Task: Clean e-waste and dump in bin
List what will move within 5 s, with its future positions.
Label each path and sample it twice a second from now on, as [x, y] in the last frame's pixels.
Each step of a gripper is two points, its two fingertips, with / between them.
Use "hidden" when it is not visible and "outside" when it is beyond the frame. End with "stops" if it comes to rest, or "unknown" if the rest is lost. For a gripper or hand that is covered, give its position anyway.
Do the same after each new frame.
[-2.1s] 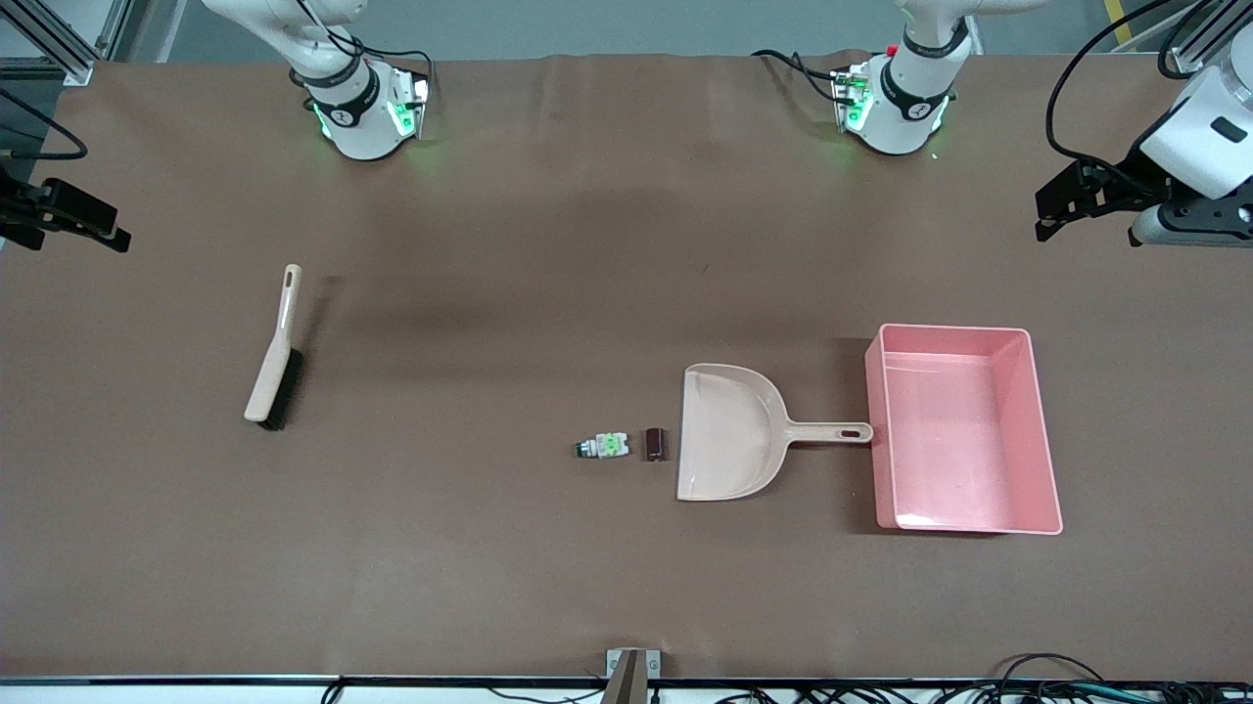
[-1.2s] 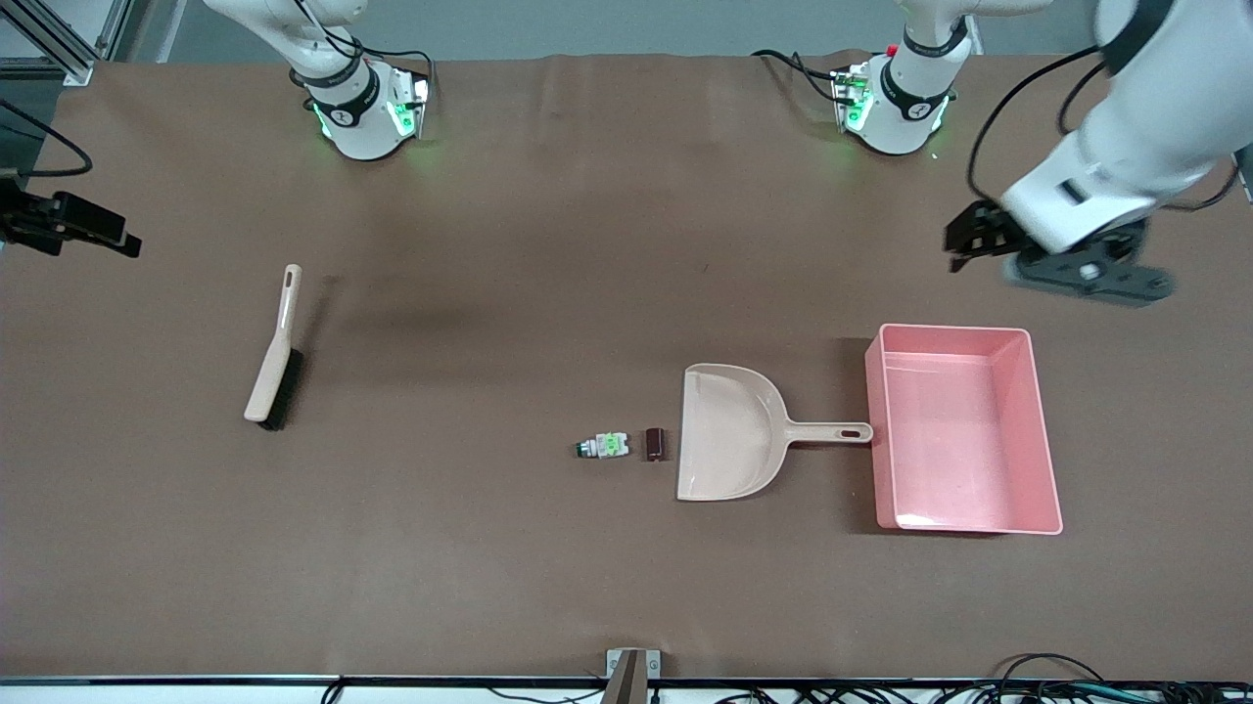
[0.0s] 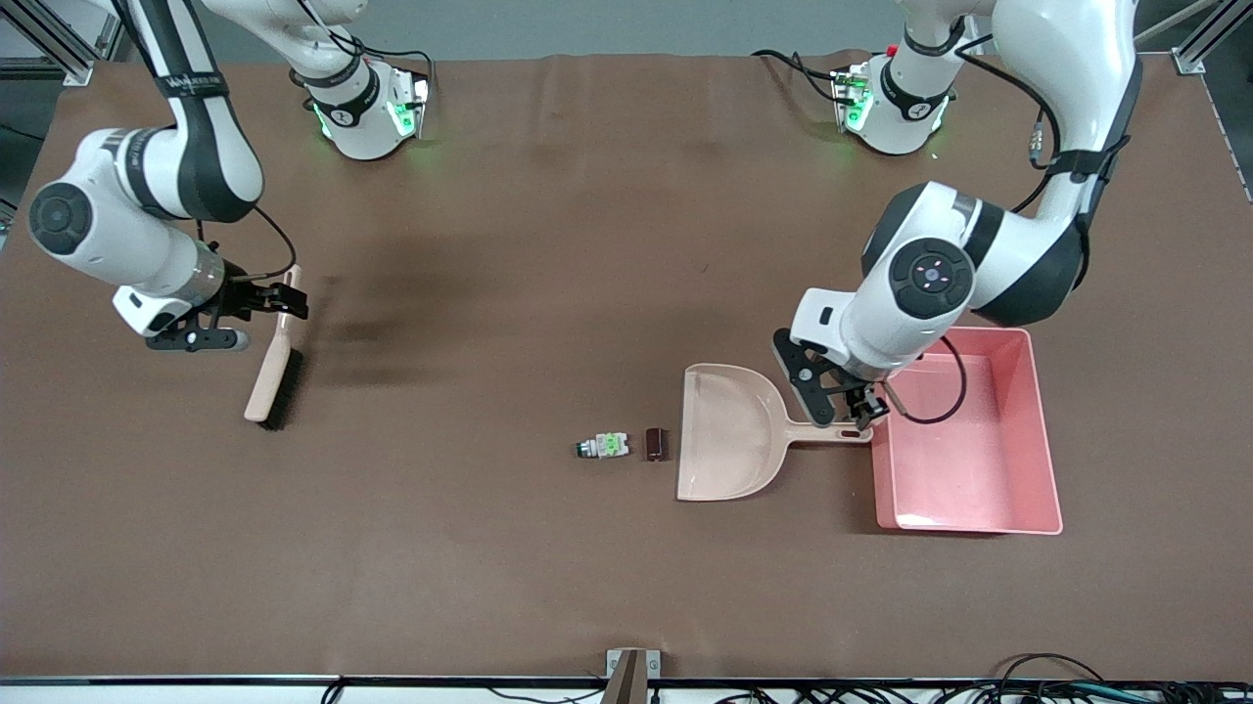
hand brush with black bristles: [276, 358] [276, 358] [276, 358] [276, 358] [276, 358] [276, 358] [276, 358] [279, 358] [283, 358] [286, 363] [334, 370]
robot's left gripper: [817, 362]/[846, 414] [817, 378]/[828, 425] [807, 399]/[813, 443] [800, 406]/[803, 449] [798, 404]/[801, 446] [803, 410]/[805, 446] [806, 418]/[807, 443] [804, 423]/[804, 442] [803, 424]/[803, 442] [794, 423]/[793, 441] [792, 420]/[793, 438]
robot's right gripper: [249, 315]/[302, 313] [262, 308]/[311, 308] [263, 315]/[311, 316] [257, 316]/[302, 317] [266, 316]/[302, 317] [272, 318]/[302, 318] [279, 319]/[299, 320] [282, 320]/[297, 320] [283, 320]/[296, 321] [282, 326]/[295, 326] [333, 333]/[346, 333]

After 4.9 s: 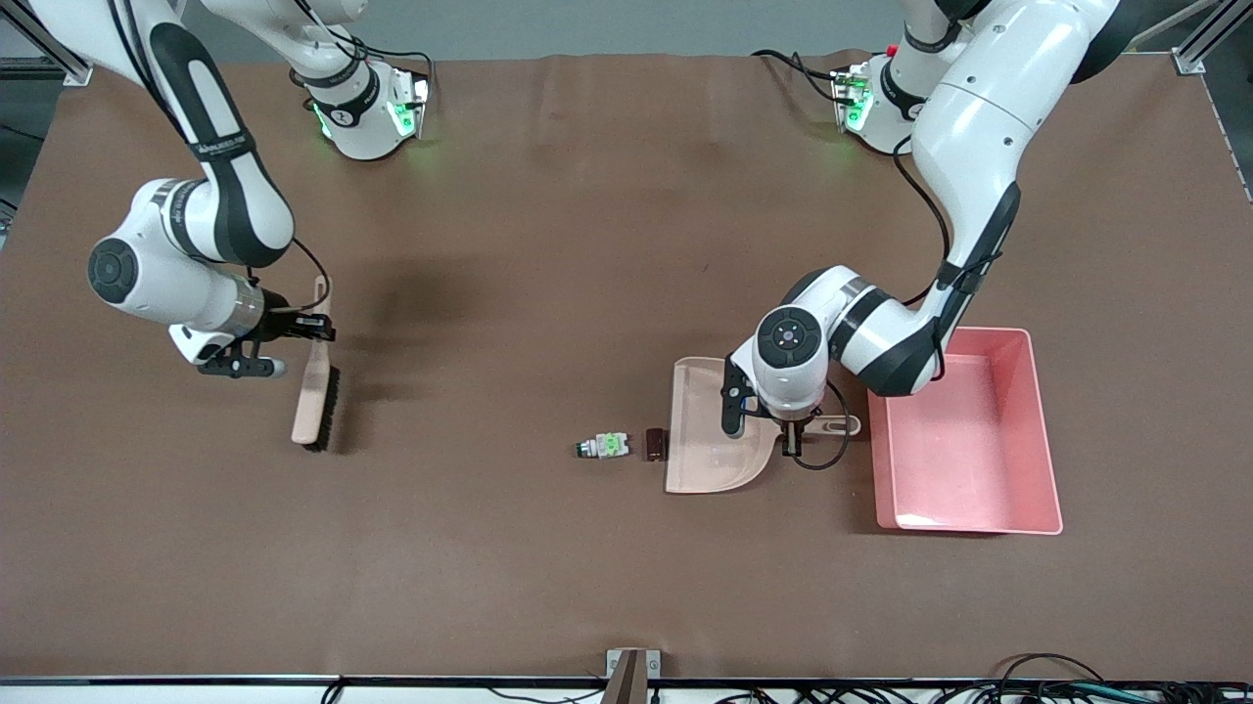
hand brush with black bristles: [317, 372] [398, 364] [501, 369] [550, 372] [564, 373] [578, 375] [601, 373] [637, 368] [668, 365] [658, 378] [641, 395]
small green and white electronic part: [603, 446] [603, 446] [603, 446] [603, 446] [608, 447] [612, 447] [619, 450] [628, 455] [636, 460] stops
dark brown capacitor: [656, 444] [656, 444] [656, 444] [656, 444] [656, 444] [656, 444] [659, 444] [667, 444] [679, 444] [726, 441] [750, 440]
robot's right gripper: [320, 334]/[333, 335] [408, 323]/[422, 325] [503, 335]/[517, 338] [553, 339]/[567, 342] [570, 349]/[584, 351] [582, 344]/[596, 346] [602, 340]/[616, 342] [644, 336]/[658, 339] [678, 331]/[692, 334] [684, 333]/[698, 336] [631, 367]/[646, 369]

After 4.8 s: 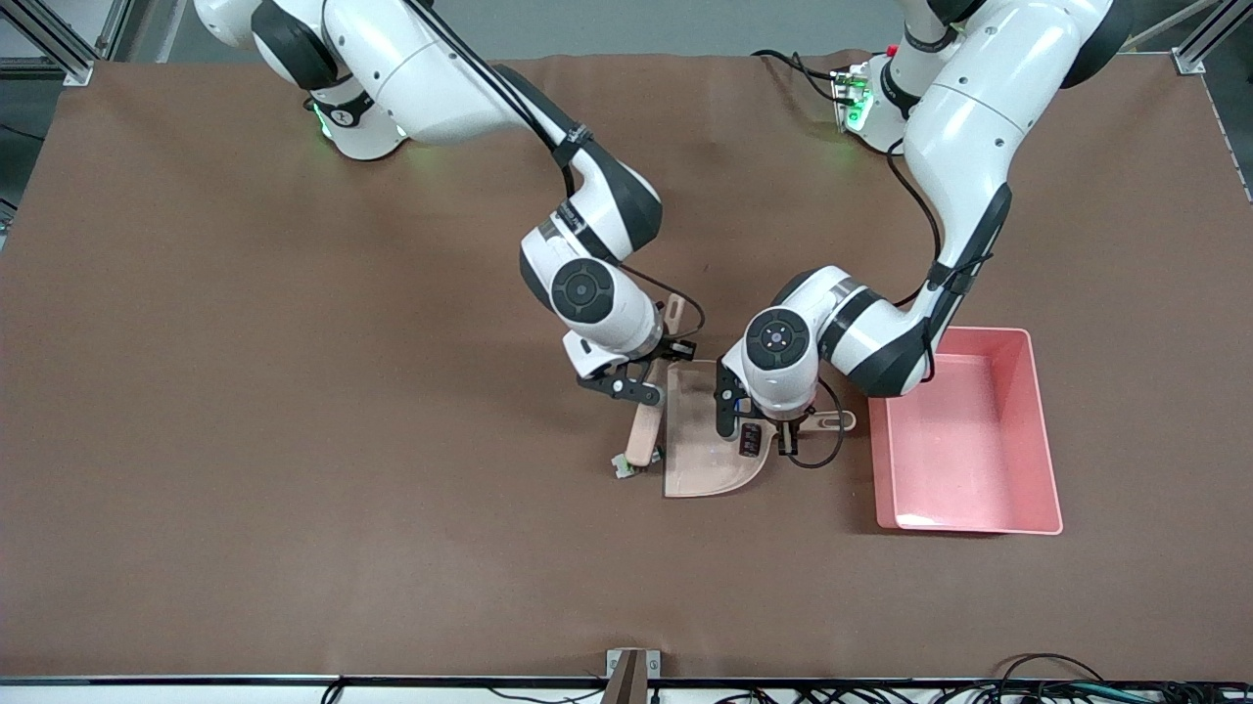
hand brush with black bristles: [652, 385] [629, 406] [609, 424] [634, 414] [657, 403] [638, 404] [619, 404] [541, 410] [408, 372] [322, 328] [305, 322]
beige dustpan: [728, 428] [728, 428] [728, 428] [728, 428] [729, 428] [732, 432] [735, 436] [724, 436] [731, 444] [867, 453] [959, 440]
small green and white electronic part: [636, 462] [636, 462] [636, 462] [659, 455] [682, 448] [693, 447] [705, 446] [699, 444] [705, 454] [845, 461] [934, 448]
dark brown capacitor: [750, 440] [750, 440] [750, 440] [750, 440] [750, 440] [754, 443] [758, 446] [748, 448] [756, 460] [894, 460] [981, 446]
robot's left gripper: [787, 419]/[788, 437] [788, 419]/[788, 438] [788, 419]/[788, 438] [788, 419]/[788, 438] [788, 419]/[788, 438] [791, 420]/[792, 439] [798, 424]/[799, 442] [782, 426]/[784, 445] [789, 435]/[791, 455] [940, 433]/[947, 455] [1077, 409]/[1084, 432]
robot's right gripper: [660, 352]/[674, 355] [612, 380]/[627, 380] [591, 389]/[605, 386] [593, 388]/[607, 386] [645, 372]/[659, 370] [676, 352]/[690, 350] [646, 364]/[660, 363] [532, 372]/[548, 372] [403, 329]/[419, 330] [329, 287]/[343, 288] [286, 289]/[299, 289]

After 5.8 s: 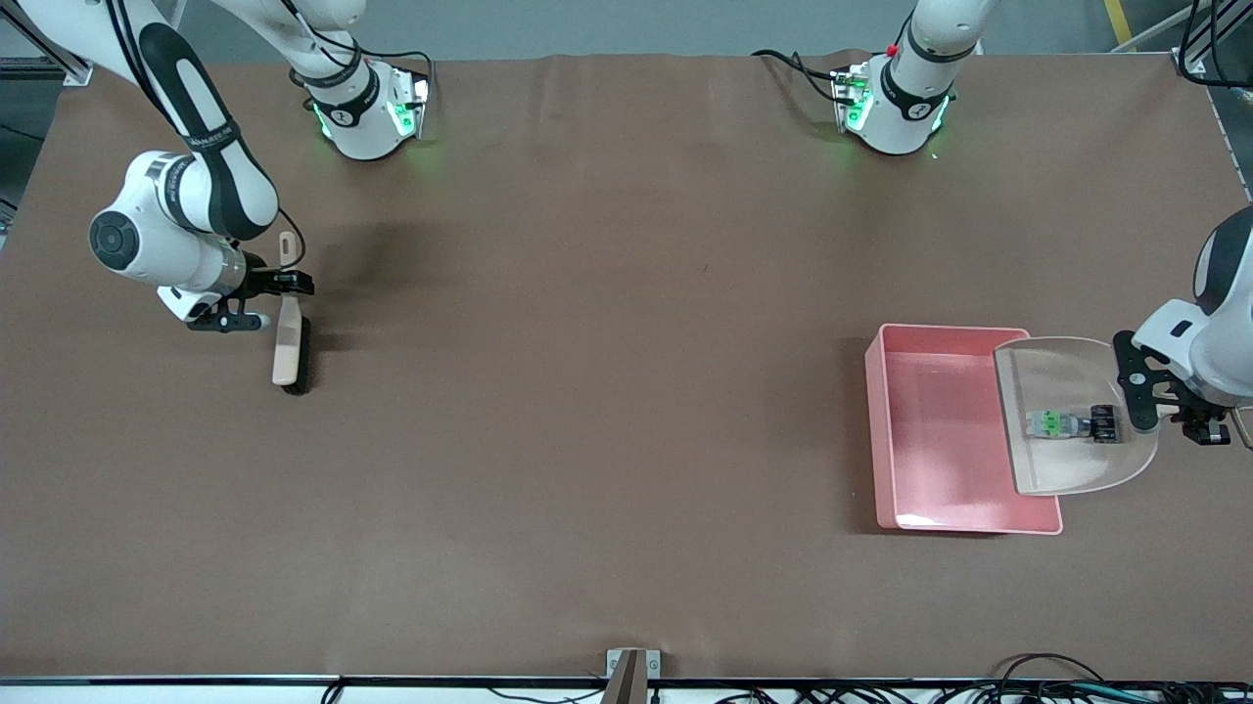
beige dustpan: [1089, 417] [1099, 426] [1110, 434] [992, 440] [859, 438] [746, 417] [718, 415] stops
small green and white electronic part: [1057, 424] [990, 450] [922, 476] hidden hidden [910, 481] stops
dark brown capacitor: [1102, 422] [1052, 427] [1001, 431] hidden hidden [991, 432] stops
robot's left gripper: [1177, 397]/[1183, 419] [1215, 402]/[1222, 425] [1216, 412]/[1224, 435] [1102, 428]/[1110, 452] [925, 428]/[928, 451] [807, 408]/[808, 428] [779, 403]/[780, 422] [771, 401]/[772, 420] [771, 398]/[774, 429] [785, 402]/[806, 457] [863, 388]/[928, 432]
robot's right gripper: [279, 289]/[309, 289] [265, 294]/[309, 295] [244, 314]/[292, 314] [192, 316]/[247, 317] [118, 294]/[190, 295] [52, 282]/[135, 284] [18, 267]/[104, 271] [33, 266]/[115, 270] [42, 265]/[124, 267] stops

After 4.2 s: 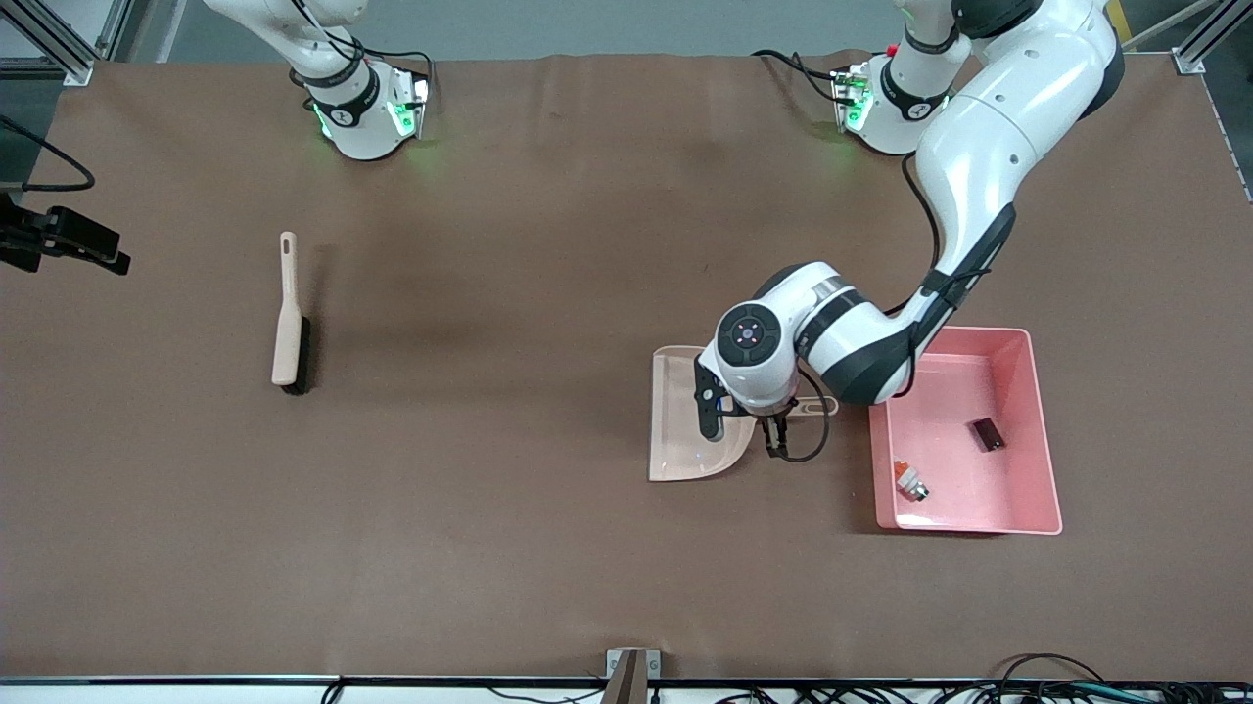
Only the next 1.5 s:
robot's left gripper: [772, 396]/[779, 442] [804, 405]/[843, 459] [938, 363]/[1018, 397] [978, 314]/[1070, 323]

